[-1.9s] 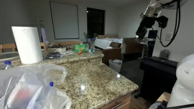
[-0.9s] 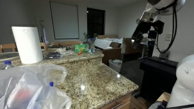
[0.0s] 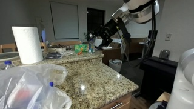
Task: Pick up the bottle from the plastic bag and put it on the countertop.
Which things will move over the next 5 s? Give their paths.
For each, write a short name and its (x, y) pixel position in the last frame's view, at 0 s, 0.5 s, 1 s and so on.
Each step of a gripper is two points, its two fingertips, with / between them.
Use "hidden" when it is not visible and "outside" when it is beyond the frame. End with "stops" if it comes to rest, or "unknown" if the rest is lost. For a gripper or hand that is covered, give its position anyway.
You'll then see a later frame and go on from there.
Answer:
gripper: (98, 49)/(89, 41) (93, 54)/(82, 48) (88, 68)/(77, 59) (86, 76)/(74, 66) (82, 85)/(71, 74) (71, 90)/(65, 78) (63, 91)/(61, 79) (63, 91)/(62, 79) (56, 94)/(59, 83) (48, 93)/(51, 81) (44, 105)/(45, 91)

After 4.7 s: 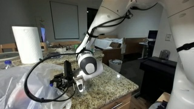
clear water bottle with blue cap: (30, 95) (30, 94) (31, 94) (32, 93) (33, 92) (36, 92) stops
gripper: (44, 97)/(47, 84) (44, 107)/(45, 93) outside/(44, 97) (38, 106)/(40, 99) (38, 105)/(39, 102) (60, 88)/(59, 81) (67, 79)/(63, 69) (66, 76)/(63, 67) (67, 76)/(65, 67) (66, 76)/(64, 67) (59, 76)/(59, 67)

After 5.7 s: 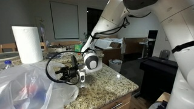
gripper: (52, 83)/(54, 74) (48, 87)/(50, 78) (48, 88)/(50, 79) (48, 88)/(49, 81) (48, 86)/(48, 83) (48, 86)/(48, 86) (54, 81)/(54, 81) (60, 75)/(60, 75) (56, 83)/(54, 81) (61, 89)/(57, 84) (59, 85)/(58, 77)

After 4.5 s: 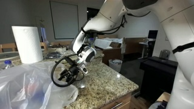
clear water bottle with blue cap: (36, 92) (37, 92) (37, 92) (37, 92) (39, 90) (53, 84) (71, 69) (78, 60) (76, 57) (74, 56) (71, 55)
gripper: (61, 89)/(57, 83) (59, 84)/(57, 77) (55, 85)/(54, 79) (52, 86)/(52, 83) (54, 85)/(54, 82) (65, 76)/(63, 74) (80, 60)/(77, 59) (82, 49)/(78, 49) (79, 54)/(75, 54) (77, 54)/(74, 55) (73, 49)/(70, 49)

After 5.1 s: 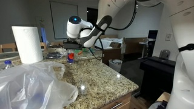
clear water bottle with blue cap: (71, 55) (74, 56) (77, 57) (80, 58) (78, 62) (79, 63) (79, 64) (78, 66) hidden hidden hidden
gripper: (72, 48)/(69, 48) (69, 44)/(66, 44) (76, 44)/(73, 44) (80, 48)/(77, 48) (78, 51)/(74, 51) (78, 51)/(74, 51) (78, 53)/(74, 54) (75, 52)/(72, 52) (75, 50)/(71, 50) (76, 54)/(73, 54) (78, 55)/(73, 56)

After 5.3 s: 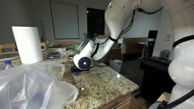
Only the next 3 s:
gripper: (78, 56)/(73, 56) (80, 55)/(71, 55) (79, 59)/(69, 58) (73, 49)/(63, 45) (69, 54)/(59, 48) (77, 55)/(66, 52) (91, 43)/(81, 44)

